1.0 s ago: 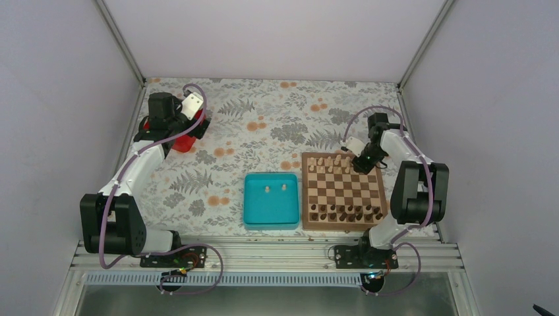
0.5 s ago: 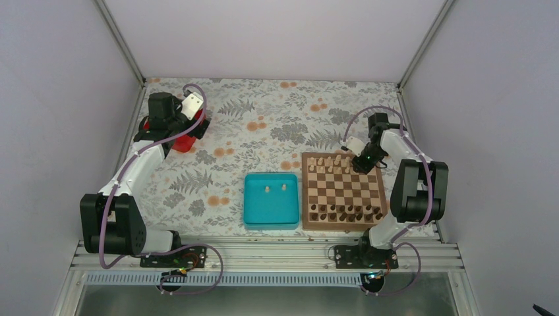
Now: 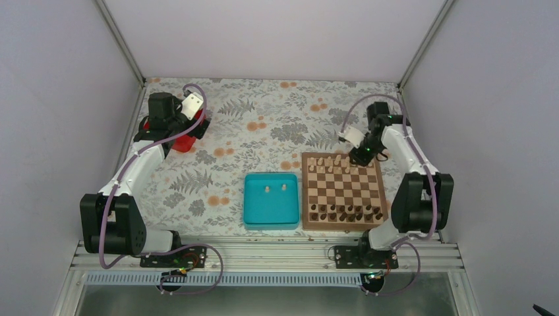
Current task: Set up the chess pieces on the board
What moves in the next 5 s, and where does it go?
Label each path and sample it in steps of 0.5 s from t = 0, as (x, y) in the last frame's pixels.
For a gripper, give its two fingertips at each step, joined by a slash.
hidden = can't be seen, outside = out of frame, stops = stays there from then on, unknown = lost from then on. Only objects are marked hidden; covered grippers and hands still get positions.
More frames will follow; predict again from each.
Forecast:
light wooden pawn: (267, 189) (267, 189) hidden hidden hidden hidden hidden hidden hidden hidden (363, 171)
robot's right gripper: (351, 163)/(356, 157) (271, 186)/(271, 175) (267, 191)/(266, 181) (267, 192)/(267, 186) (274, 176)/(274, 174) (362, 148)/(364, 146) (366, 166)/(367, 164) (364, 167)/(366, 166) (363, 172)/(365, 170) (363, 173)/(367, 169) (316, 165)/(320, 155)

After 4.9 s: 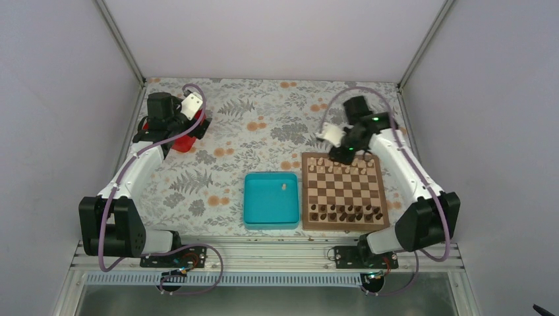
robot's right gripper: (330, 160)/(335, 151) (285, 191)/(286, 180) (284, 189)/(285, 179) (283, 189)/(284, 183) (291, 163)/(291, 161) (369, 144)/(371, 142) (378, 168)/(380, 167) (374, 171)/(375, 169) (373, 171)/(375, 169) (372, 173)/(376, 169) (347, 154)/(353, 145)

